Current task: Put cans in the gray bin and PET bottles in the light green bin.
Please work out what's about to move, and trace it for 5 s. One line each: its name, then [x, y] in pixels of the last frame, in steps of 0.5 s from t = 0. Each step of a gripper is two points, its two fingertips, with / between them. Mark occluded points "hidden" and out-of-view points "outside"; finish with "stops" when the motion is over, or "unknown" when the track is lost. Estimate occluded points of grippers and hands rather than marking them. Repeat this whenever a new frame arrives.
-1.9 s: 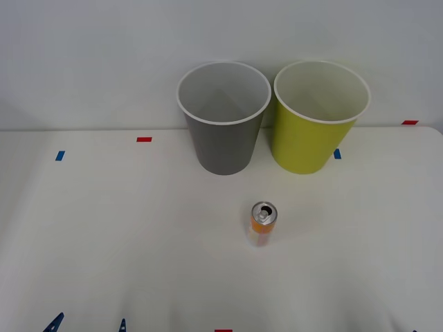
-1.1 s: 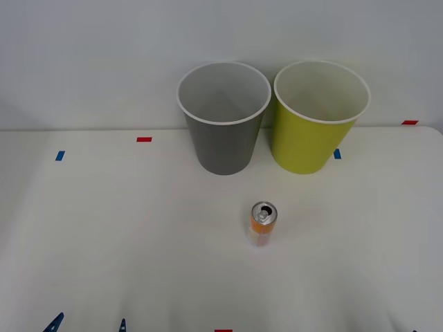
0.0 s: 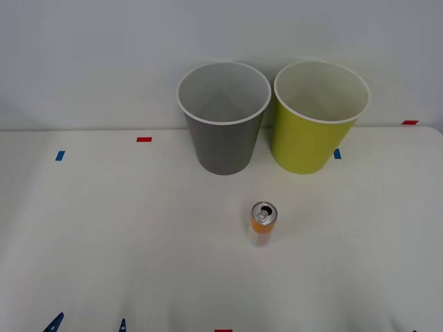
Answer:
robot's right gripper: outside outside outside/[401, 326] [312, 312]/[361, 292] [289, 278]/[334, 259] [267, 247]/[311, 229] [249, 238]/[291, 218] [243, 225]/[283, 206] [242, 221]/[281, 203] [257, 212]/[265, 208] [263, 208]/[264, 208]

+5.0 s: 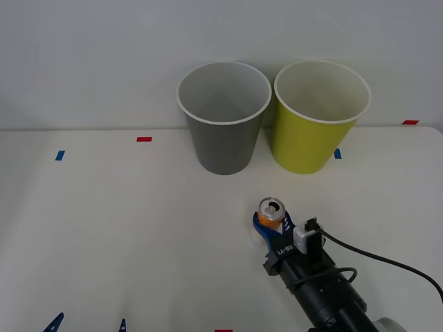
orange and white can: [269, 221] [282, 213] [290, 189] [280, 129] [261, 78] [239, 50] [229, 45] [224, 86] hidden hidden hidden
robot's right gripper: [263, 208]/[264, 208] [275, 200]/[277, 199] [282, 169]/[283, 169] [272, 107]/[274, 106] [257, 51]/[258, 50] [230, 28]/[232, 28] [219, 27]/[221, 27] [210, 26]/[227, 22] [187, 26]/[234, 13] [197, 11]/outside [266, 41]/[321, 25]

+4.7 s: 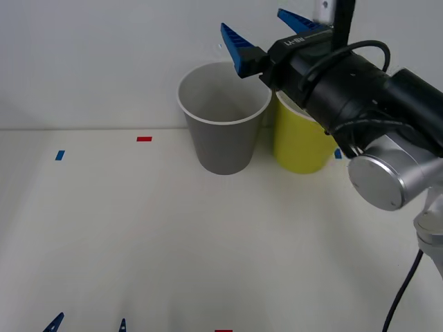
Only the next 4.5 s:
robot's right gripper: [221, 23]/[273, 10] [313, 65]/[372, 49] [366, 125]/[429, 119] [378, 140]/[442, 141] [353, 167]/[409, 167] [365, 226]/[422, 228] [375, 274]/[433, 276] [377, 311]/[436, 310] [376, 321]/[436, 320] [376, 321]/[436, 320]

